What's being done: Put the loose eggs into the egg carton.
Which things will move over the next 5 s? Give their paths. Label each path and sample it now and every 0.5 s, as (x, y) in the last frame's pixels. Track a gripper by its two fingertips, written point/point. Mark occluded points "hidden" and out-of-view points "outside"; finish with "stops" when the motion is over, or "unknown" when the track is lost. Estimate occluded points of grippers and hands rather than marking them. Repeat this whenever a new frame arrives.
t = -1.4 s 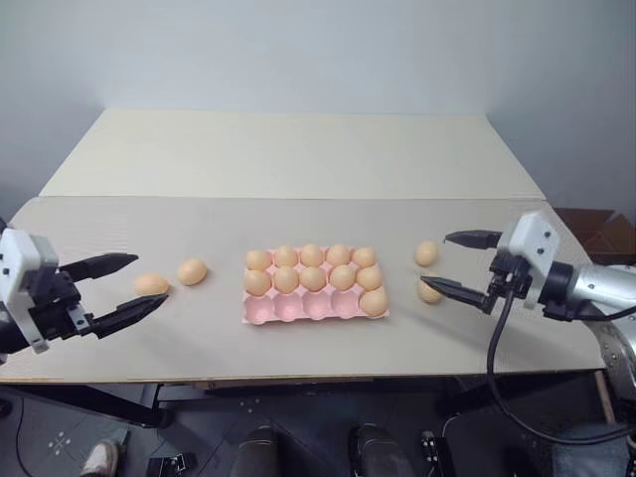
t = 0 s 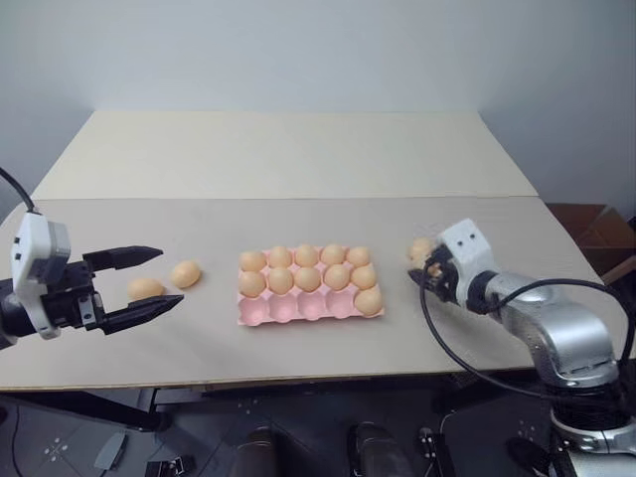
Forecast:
light brown egg: (429, 272) (354, 286) (343, 300) stops
light brown egg: (422, 252) (422, 252) (422, 252) (422, 252) (422, 252) (390, 267) (350, 285) (310, 303) stops
light brown egg: (146, 289) (146, 289) (146, 289) (146, 289) (146, 289) (146, 289) (146, 289) (146, 289) (146, 289) (147, 289) (159, 289)
left gripper: (163, 251)/(185, 296) (166, 253)/(186, 299) (159, 257)/(180, 301) (148, 272)/(169, 312) (153, 266)/(176, 307) (155, 264)/(178, 306) (155, 264)/(178, 308) (155, 264)/(178, 309) (130, 271)/(157, 309) (103, 271)/(139, 297) (149, 269)/(179, 290)
right gripper: (427, 257)/(407, 272) (357, 278)/(337, 296) (406, 250)/(378, 281) (457, 257)/(433, 294) (434, 241)/(411, 263) (396, 249)/(374, 268) (359, 264)/(336, 285) (322, 279)/(299, 302) (410, 239)/(384, 273) (444, 248)/(420, 285) (444, 240)/(417, 277)

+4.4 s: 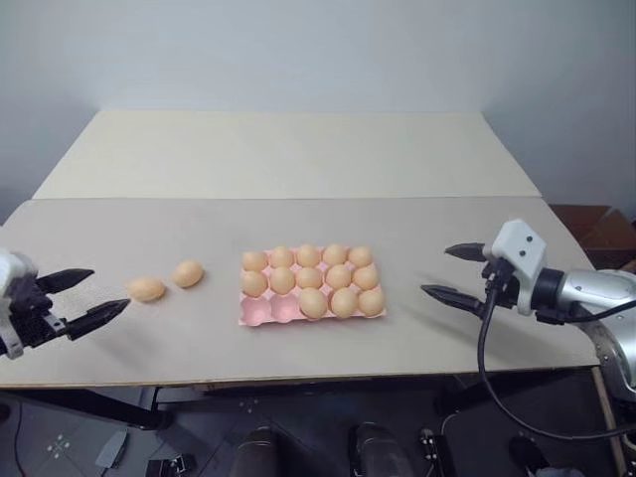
light brown egg: (146, 289) (149, 288) (199, 290) (249, 292) (280, 303) stops
light brown egg: (187, 273) (187, 273) (187, 273) (187, 273) (187, 273) (187, 273) (187, 273) (187, 272) (187, 270) (227, 293) (252, 304)
left gripper: (94, 271)/(131, 299) (138, 268)/(169, 289) (194, 273)/(218, 295) (251, 277)/(268, 301) (273, 271)/(288, 306) (140, 271)/(168, 309) (108, 275)/(141, 305) (141, 270)/(169, 290) (183, 262)/(203, 272) (227, 281)/(241, 301) (241, 275)/(257, 306)
right gripper: (444, 250)/(420, 286) (443, 241)/(417, 278) (446, 236)/(418, 273) (449, 232)/(418, 268) (449, 230)/(418, 265) (443, 234)/(414, 268) (444, 233)/(416, 268) (446, 228)/(417, 263) stops

